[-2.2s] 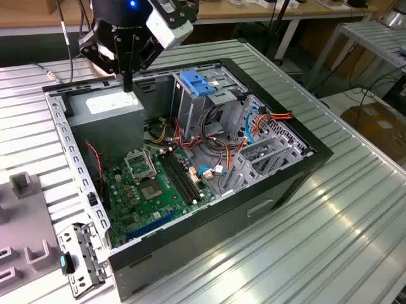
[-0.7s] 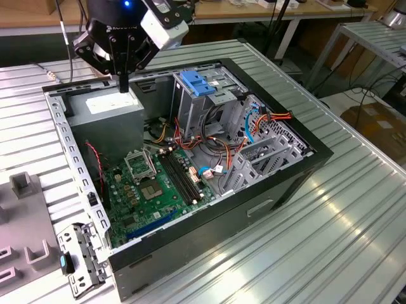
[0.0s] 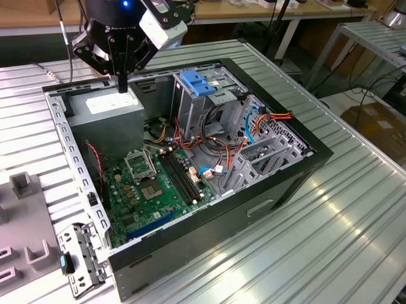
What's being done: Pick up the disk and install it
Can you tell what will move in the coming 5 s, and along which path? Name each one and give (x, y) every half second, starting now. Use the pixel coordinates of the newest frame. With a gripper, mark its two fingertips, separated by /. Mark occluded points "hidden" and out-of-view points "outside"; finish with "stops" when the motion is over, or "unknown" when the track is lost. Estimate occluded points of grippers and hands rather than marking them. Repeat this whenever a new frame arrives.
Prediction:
gripper: (123, 91)/(123, 91) (122, 91)/(122, 91) (121, 92)/(121, 92) (120, 92)/(120, 92) (119, 92)/(118, 92) (117, 93)/(117, 93) (116, 93)/(115, 93) (114, 93)/(114, 93) (113, 93)/(113, 93) stops

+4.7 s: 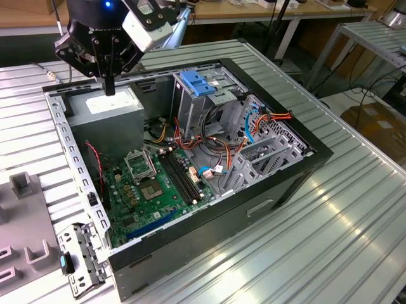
gripper: (111, 94)/(111, 94) (110, 94)/(110, 94) (108, 94)/(108, 94) (107, 95)/(107, 95) (106, 95)/(106, 95) (105, 95)/(104, 95) (104, 95)/(103, 96) (103, 96)/(102, 96) (101, 96)/(100, 96) stops

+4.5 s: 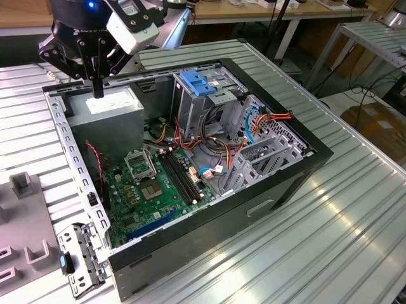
gripper: (99, 96)/(99, 96) (98, 97)/(98, 97) (95, 97)/(95, 97) (93, 98)/(93, 98) (92, 98)/(91, 98) (90, 98)/(90, 99) (88, 99)/(88, 99) (87, 99)/(86, 99) (85, 100)/(85, 100) (83, 100)/(83, 100) (81, 100)/(81, 101)

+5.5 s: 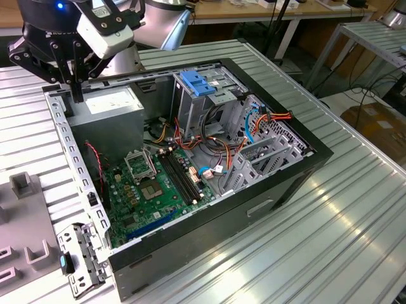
gripper: (79, 101)/(79, 101) (77, 101)/(77, 101) (75, 102)/(74, 102) (72, 102)/(72, 102) (69, 103)/(69, 103) (67, 103)/(67, 104) (65, 104)/(64, 104) (63, 104)/(62, 104) (61, 105)/(60, 105) (59, 105)/(58, 105) (56, 106)/(55, 106)

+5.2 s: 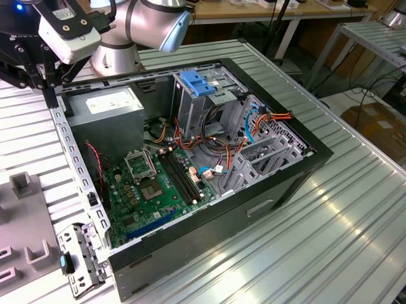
gripper: (55, 106)/(54, 106) (52, 107)/(52, 107) (49, 107)/(49, 108) (46, 108)/(46, 108) (43, 109)/(43, 109) (40, 110)/(40, 110) (36, 110)/(36, 110) (32, 111)/(31, 111) (28, 112)/(28, 112) (25, 113)/(24, 113) (20, 114)/(20, 114)

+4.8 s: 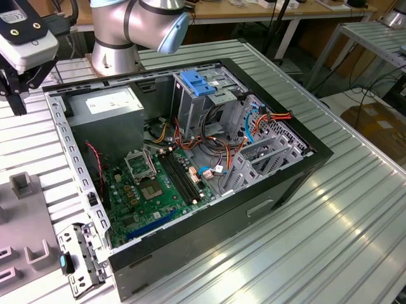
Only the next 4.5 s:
gripper: (22, 114)/(22, 114) (18, 115)/(17, 115) (13, 116)/(12, 116) (9, 117)/(8, 117) (3, 118)/(3, 118) outside outside outside outside outside

